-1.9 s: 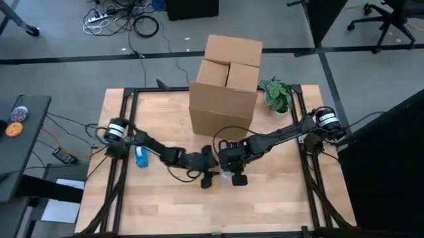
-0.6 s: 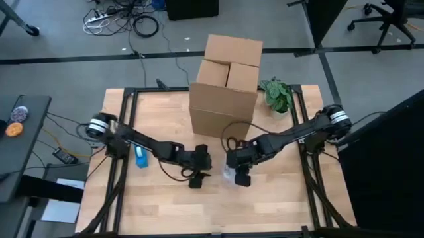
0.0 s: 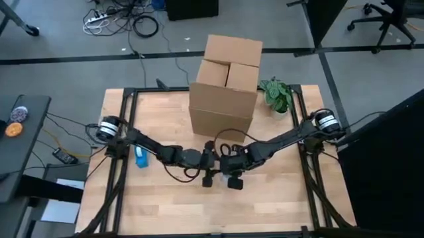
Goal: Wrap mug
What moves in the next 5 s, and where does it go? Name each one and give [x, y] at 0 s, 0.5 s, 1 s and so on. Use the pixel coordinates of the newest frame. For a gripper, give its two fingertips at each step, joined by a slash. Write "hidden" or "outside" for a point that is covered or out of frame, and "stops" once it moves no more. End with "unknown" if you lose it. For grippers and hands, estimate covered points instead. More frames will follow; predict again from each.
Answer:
pink mug in bubble wrap: [229, 169] [229, 166] [230, 164] [229, 164] [224, 168] [219, 172] [218, 174] [219, 174] [217, 175] [213, 178] [211, 180]
left gripper: [225, 161]/[223, 171] [226, 160]/[225, 169] [227, 159]/[227, 167] [226, 158]/[226, 166] [221, 156]/[221, 165] [217, 155]/[215, 165] [219, 159]/[218, 169] [222, 163]/[220, 173] [220, 164]/[219, 174] [217, 167]/[215, 177] [211, 165]/[209, 174]
right gripper: [226, 171]/[225, 166] [229, 168]/[228, 163] [232, 165]/[231, 159] [232, 164]/[230, 159] [226, 166]/[225, 162] [220, 169]/[219, 165] [219, 170]/[218, 166] [219, 171]/[218, 167] [220, 170]/[219, 164] [216, 175]/[214, 169] [212, 178]/[210, 173]

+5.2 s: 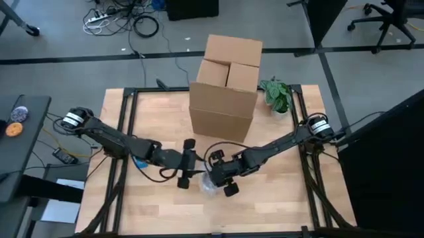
pink mug in bubble wrap: [211, 180] [213, 183] [213, 184] [212, 184] [217, 183] [226, 176] [231, 171] [232, 171] [233, 170] [235, 169] [237, 169]
left gripper: [207, 162]/[206, 171] [211, 169]/[209, 178] [211, 174]/[209, 184] [210, 176]/[208, 185] [208, 179]/[207, 188] [213, 173]/[213, 183] [216, 169]/[217, 178] stops
right gripper: [211, 178]/[209, 174] [214, 180]/[212, 175] [215, 182]/[213, 177] [209, 185]/[207, 180] [213, 181]/[212, 176] [220, 175]/[219, 170] [227, 168]/[226, 163] [224, 169]/[223, 164] [222, 171]/[222, 166] [226, 171]/[224, 166] [229, 172]/[227, 167]

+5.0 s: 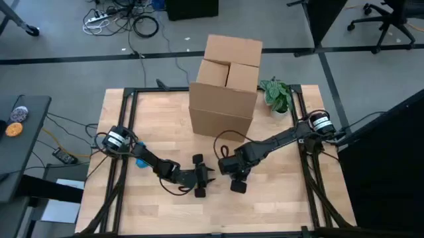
pink mug in bubble wrap: [237, 169] [235, 169] [236, 168] [241, 167] [239, 169] [238, 171] [238, 162] [237, 109] [237, 67] hidden hidden
left gripper: [215, 170]/[216, 179] [215, 170]/[216, 180] [215, 171]/[216, 180] [215, 171]/[215, 180] [215, 172]/[215, 181] [215, 172]/[215, 181] [214, 174]/[214, 184] [209, 183]/[208, 194] [208, 185]/[208, 195] [209, 183]/[209, 194] [209, 177]/[209, 188]
right gripper: [229, 172]/[227, 167] [235, 164]/[234, 158] [229, 167]/[227, 162] [233, 168]/[232, 162] [236, 163]/[235, 157] [235, 168]/[234, 158] [234, 164]/[234, 151] [239, 115]/[241, 99] [238, 74]/[242, 60] [225, 86]/[229, 74] [224, 96]/[227, 83]

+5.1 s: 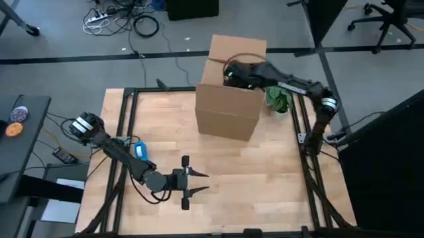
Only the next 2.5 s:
left gripper: [209, 176]/[209, 187] [202, 151]/[203, 161] [179, 128]/[181, 137] [160, 117]/[163, 124] [161, 127]/[162, 134] [165, 135]/[165, 139]
right gripper: [224, 97]/[227, 83] [258, 85]/[261, 69] [275, 131]/[274, 119] [266, 151]/[263, 144] [266, 150]/[265, 148] [262, 151]/[262, 150]

